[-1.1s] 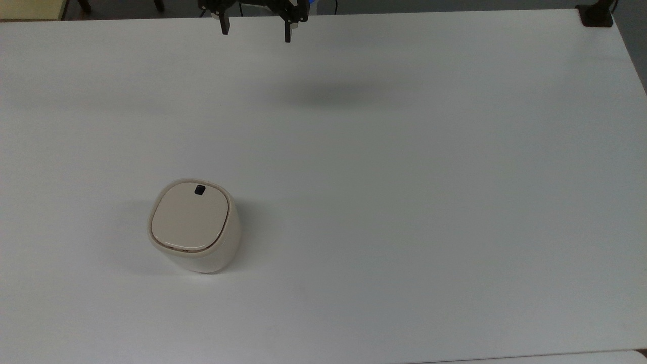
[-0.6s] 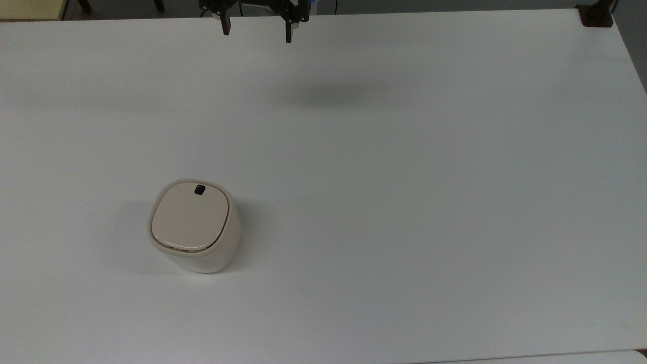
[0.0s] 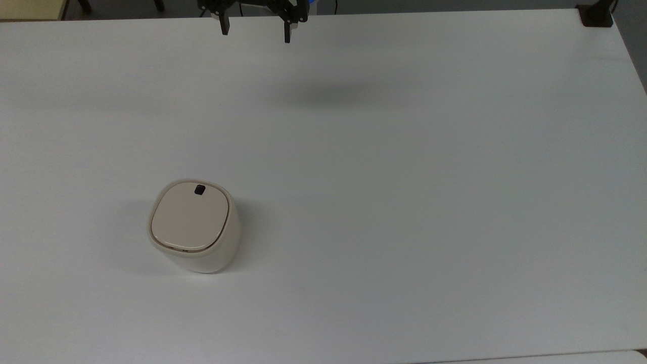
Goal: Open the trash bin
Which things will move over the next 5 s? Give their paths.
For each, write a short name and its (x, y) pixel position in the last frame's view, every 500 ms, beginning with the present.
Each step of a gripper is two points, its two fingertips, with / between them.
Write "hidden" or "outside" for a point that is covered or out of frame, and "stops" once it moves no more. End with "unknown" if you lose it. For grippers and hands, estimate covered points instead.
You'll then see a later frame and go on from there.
beige trash bin lid: (190, 216) (190, 216) (190, 216) (190, 216) (190, 216) (190, 216) (182, 222) (173, 227) stops
gripper: (229, 32)/(285, 39) (227, 52)/(279, 70) (202, 124)/(232, 146) (201, 185)/(201, 185) (201, 200)/(201, 201) (201, 200)/(201, 200) (192, 187)/(193, 187) (191, 108)/(194, 110) (228, 53)/(243, 63) (226, 23)/(279, 40) (218, 30)/(275, 37)

